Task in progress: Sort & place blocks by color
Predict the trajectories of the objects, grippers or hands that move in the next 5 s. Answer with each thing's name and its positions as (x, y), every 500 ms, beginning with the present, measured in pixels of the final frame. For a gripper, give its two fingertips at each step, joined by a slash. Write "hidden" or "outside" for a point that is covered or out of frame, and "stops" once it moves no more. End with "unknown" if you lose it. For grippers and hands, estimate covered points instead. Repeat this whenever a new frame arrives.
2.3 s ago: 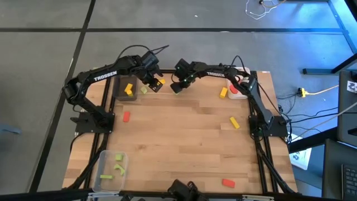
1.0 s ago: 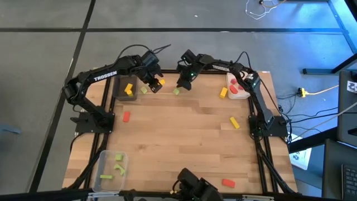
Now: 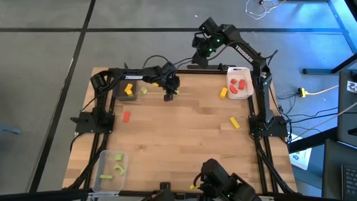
green cube: (176, 92) (175, 91) hidden (150, 100) stops
robot's left gripper: (177, 90)/(177, 93) (175, 89)/(176, 92) (162, 97)/(162, 100) (158, 92)/(158, 96) (148, 96)/(151, 98) (147, 95)/(151, 96) (146, 96)/(150, 97) (146, 96)/(154, 97) (147, 101)/(154, 100) stops

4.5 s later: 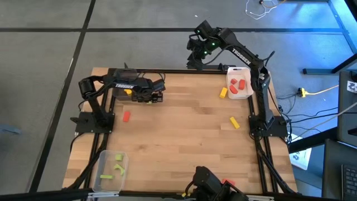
green cube: (150, 100) (150, 100) (151, 101) (148, 106) (146, 110) (126, 139) hidden hidden hidden (114, 173) (114, 173)
robot's left gripper: (147, 102)/(154, 102) (148, 102)/(154, 103) (152, 103)/(156, 103) (153, 102)/(156, 103) (141, 113)/(144, 116) (124, 140)/(128, 142) (112, 167)/(118, 167) (114, 167)/(120, 168) (113, 169)/(118, 169) (110, 164)/(117, 165) (118, 136)/(125, 137)
robot's right gripper: (187, 65)/(188, 60) (186, 63)/(187, 59) (186, 63)/(187, 59) (186, 63)/(187, 59) (186, 63)/(187, 59) (183, 67)/(182, 63) (183, 68)/(182, 64) (183, 68)/(182, 63) (183, 68)/(182, 63) (182, 67)/(181, 62) (179, 68)/(177, 63)

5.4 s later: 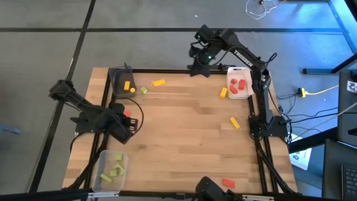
robot's left gripper: (121, 119)/(127, 120) (120, 93)/(127, 94) (120, 90)/(126, 91) (120, 91)/(127, 92) (122, 92)/(128, 93) (132, 83)/(138, 84) (151, 72)/(155, 74) (157, 81)/(160, 84) stops
robot's right gripper: (190, 76)/(189, 72) (197, 76)/(197, 72) (178, 67)/(178, 61) (163, 70)/(163, 65) (163, 78)/(163, 73) (165, 65)/(165, 60) (180, 50)/(180, 45) (183, 53)/(184, 48) stops

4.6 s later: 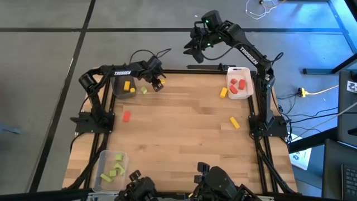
long yellow block: (159, 83) (159, 83) (160, 83) (156, 78) (131, 79) (129, 84) hidden (128, 85) stops
robot's left gripper: (157, 79)/(159, 83) (156, 81)/(159, 85) (157, 83)/(159, 86) (155, 80)/(157, 82) (127, 79)/(130, 80) (121, 82)/(125, 83) (124, 84)/(129, 85) (138, 86)/(141, 89) (146, 86)/(149, 90) stops
robot's right gripper: (184, 53)/(184, 48) (184, 53)/(184, 48) (184, 53)/(184, 48) (184, 53)/(184, 48) (184, 54)/(185, 49) (184, 54)/(185, 49) (192, 62)/(193, 57) (194, 71)/(195, 66) (191, 73)/(192, 68) stops

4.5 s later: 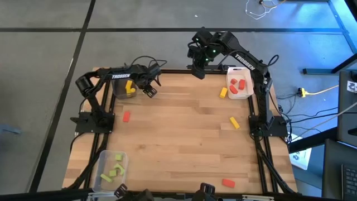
green cylinder: (144, 90) (144, 90) (144, 90) (144, 90) hidden hidden hidden (108, 138) (107, 150) (112, 164) hidden
robot's left gripper: (144, 86)/(147, 90) (143, 86)/(147, 90) (144, 86)/(147, 89) (143, 87)/(146, 90) (143, 88)/(146, 91) (145, 90)/(148, 92) (141, 96)/(144, 98) (118, 124)/(120, 127) (109, 149)/(111, 152) (112, 162)/(115, 166) (114, 158)/(118, 163)

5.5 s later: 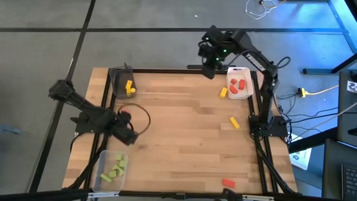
long yellow block: (234, 122) (234, 122) (234, 122) (234, 122) (234, 122) (234, 122) hidden hidden hidden (189, 107) (188, 108)
robot's left gripper: (123, 133)/(129, 136) (119, 114)/(125, 115) (122, 105)/(128, 107) (123, 103)/(129, 105) (128, 100)/(134, 102) (130, 101)/(136, 103) (130, 101)/(136, 103) (130, 101)/(136, 103) (149, 92)/(149, 98) (176, 88)/(173, 95) (181, 100)/(178, 105)
robot's right gripper: (202, 72)/(204, 67) (213, 76)/(217, 72) (218, 94)/(221, 91) (230, 107)/(235, 104) (233, 118)/(238, 115) (234, 124)/(238, 122) (236, 127)/(240, 125) (231, 121)/(233, 119) (203, 106)/(204, 105) (194, 109)/(194, 108) (188, 112)/(188, 111)

